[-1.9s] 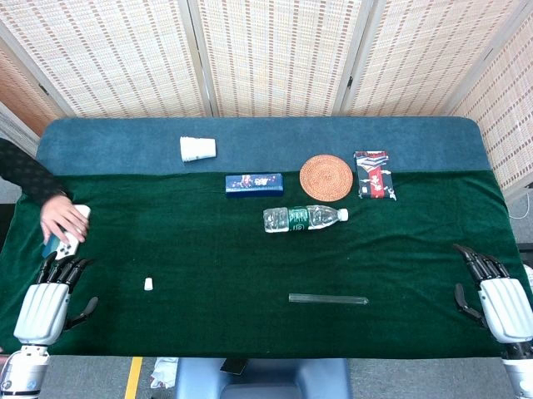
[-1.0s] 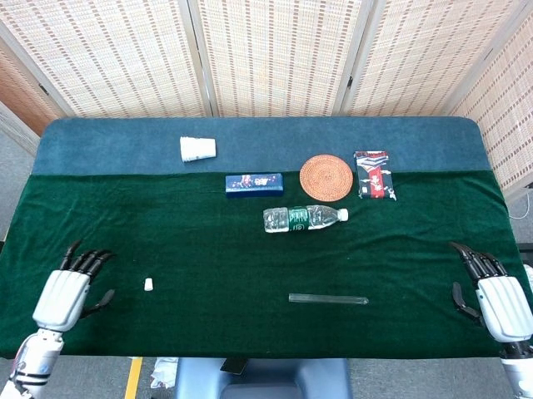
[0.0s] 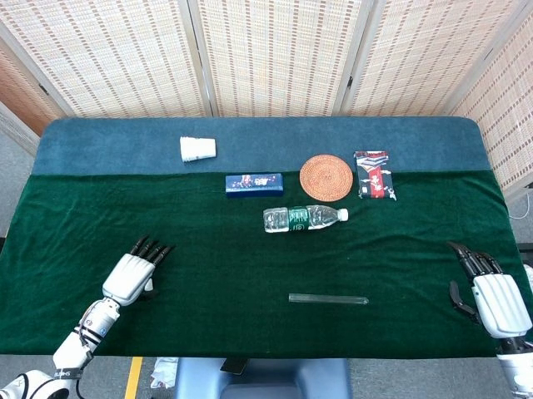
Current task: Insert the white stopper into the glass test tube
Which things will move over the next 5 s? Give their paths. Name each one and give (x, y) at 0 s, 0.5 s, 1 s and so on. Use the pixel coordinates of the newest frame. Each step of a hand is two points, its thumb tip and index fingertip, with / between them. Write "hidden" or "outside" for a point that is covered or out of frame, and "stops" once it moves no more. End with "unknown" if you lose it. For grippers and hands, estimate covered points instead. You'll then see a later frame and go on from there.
white stopper: (148, 284) (148, 284) (146, 280) (144, 274) (144, 273) (144, 273) (144, 273) (144, 273) (144, 273) (145, 272) (143, 268)
left robot hand: (157, 292)/(173, 247) (153, 291)/(169, 245) (149, 284)/(163, 239) (145, 275)/(156, 229) (142, 275)/(153, 231) (137, 283)/(148, 256) (143, 283)/(150, 259) (145, 281)/(150, 262) (144, 280)/(149, 264) (143, 278)/(149, 263) (140, 273)/(146, 259)
right robot hand: (452, 282)/(447, 242) (453, 283)/(448, 243) (455, 283)/(450, 243) (455, 283)/(450, 244) (455, 283)/(451, 243) (453, 283)/(447, 243) (454, 283)/(448, 243) (454, 283)/(449, 244) (453, 283)/(448, 244) (452, 283)/(447, 244) (441, 284)/(434, 249)

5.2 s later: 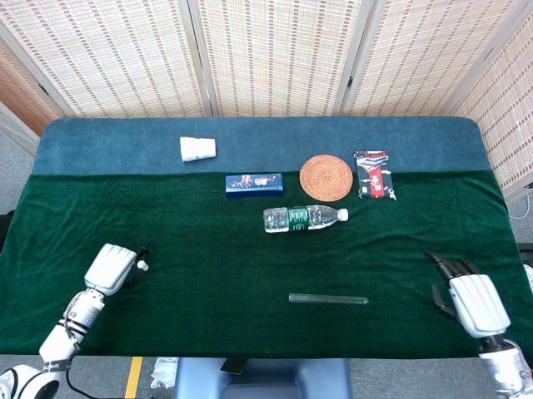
white stopper: (142, 265) (140, 267) (139, 271) (138, 272) (137, 273) (137, 273) (148, 261) (169, 245) (195, 250) (210, 253) (207, 250)
glass test tube: (328, 298) (328, 298) (328, 298) (328, 298) (327, 298) (325, 298) (311, 285) (285, 266) (257, 263) (249, 262) (248, 260)
left robot hand: (139, 271)/(145, 256) (137, 273)/(142, 259) (137, 276)/(142, 262) (137, 278)/(142, 264) (136, 278)/(141, 265) (135, 278)/(140, 265) (146, 266)/(150, 253) (165, 251)/(168, 239) (192, 255)/(196, 243) (207, 258)/(211, 246) (203, 255)/(207, 244)
right robot hand: (434, 285)/(426, 252) (371, 293)/(363, 277) (346, 301)/(340, 283) (332, 305)/(326, 286) (325, 304)/(320, 288) (323, 305)/(319, 290) (308, 290)/(305, 277) (283, 271)/(281, 258) (254, 269)/(253, 256) (242, 266)/(243, 254) (242, 264)/(243, 253)

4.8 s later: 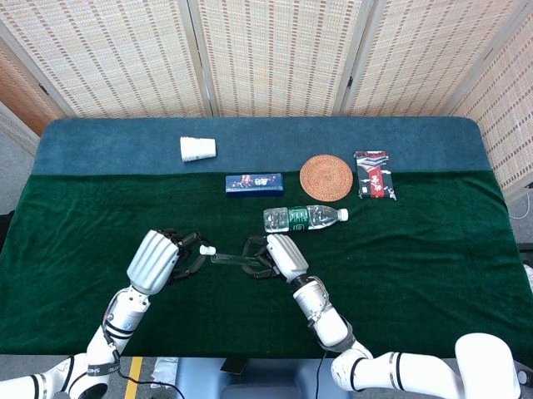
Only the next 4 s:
white stopper: (207, 250) (206, 251) (206, 253) (208, 254) (208, 254) (208, 254) (236, 260) (239, 256) (241, 254)
glass test tube: (249, 261) (248, 259) (247, 258) (246, 258) (243, 259) (248, 255) (272, 256) (275, 251) (277, 249)
left robot hand: (204, 255)/(207, 244) (202, 256)/(205, 244) (202, 258)/(205, 246) (204, 259)/(207, 247) (205, 259)/(209, 247) (202, 263)/(208, 224) (184, 266)/(189, 217) (155, 262)/(157, 213) (137, 260)/(138, 210)
right robot hand: (243, 265)/(244, 254) (240, 263)/(243, 251) (240, 263)/(242, 251) (236, 262)/(239, 251) (234, 263)/(236, 252) (244, 260)/(245, 249) (272, 262)/(272, 249) (295, 252)/(289, 232) (308, 247)/(299, 221)

